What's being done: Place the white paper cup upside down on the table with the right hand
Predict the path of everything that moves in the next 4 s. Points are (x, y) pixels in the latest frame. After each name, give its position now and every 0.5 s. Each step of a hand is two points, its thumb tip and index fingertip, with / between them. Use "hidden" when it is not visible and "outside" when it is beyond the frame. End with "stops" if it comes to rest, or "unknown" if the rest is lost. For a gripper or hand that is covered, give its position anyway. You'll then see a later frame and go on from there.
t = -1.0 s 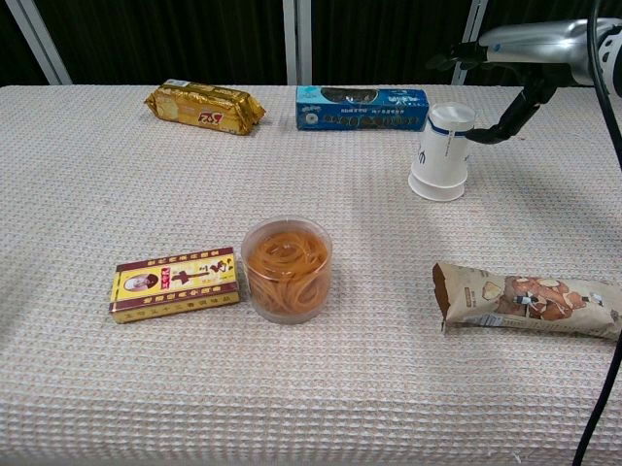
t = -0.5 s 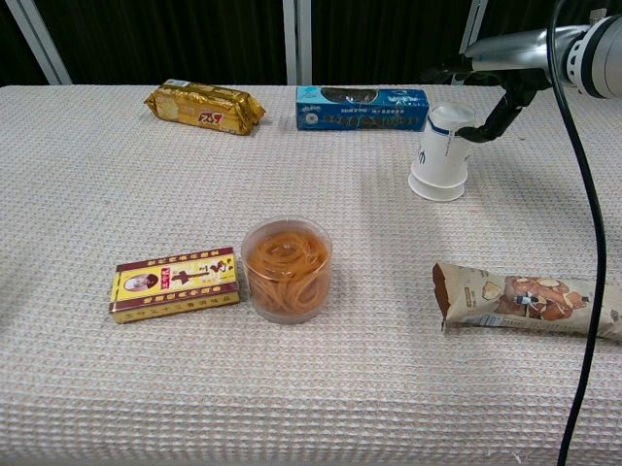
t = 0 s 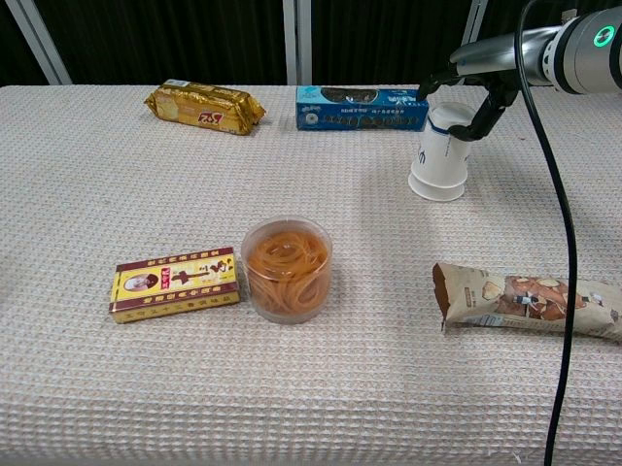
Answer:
white paper cup: (443, 147) (443, 147) (454, 130) (450, 49) (392, 122) (383, 156) stops
right robot hand: (449, 130)/(418, 99) (454, 129)/(427, 110) (466, 110)/(438, 95) (469, 18)/(439, 0) (402, 103)/(377, 87) (392, 141)/(368, 123) (438, 140)/(401, 82) (579, 104)/(542, 17) outside

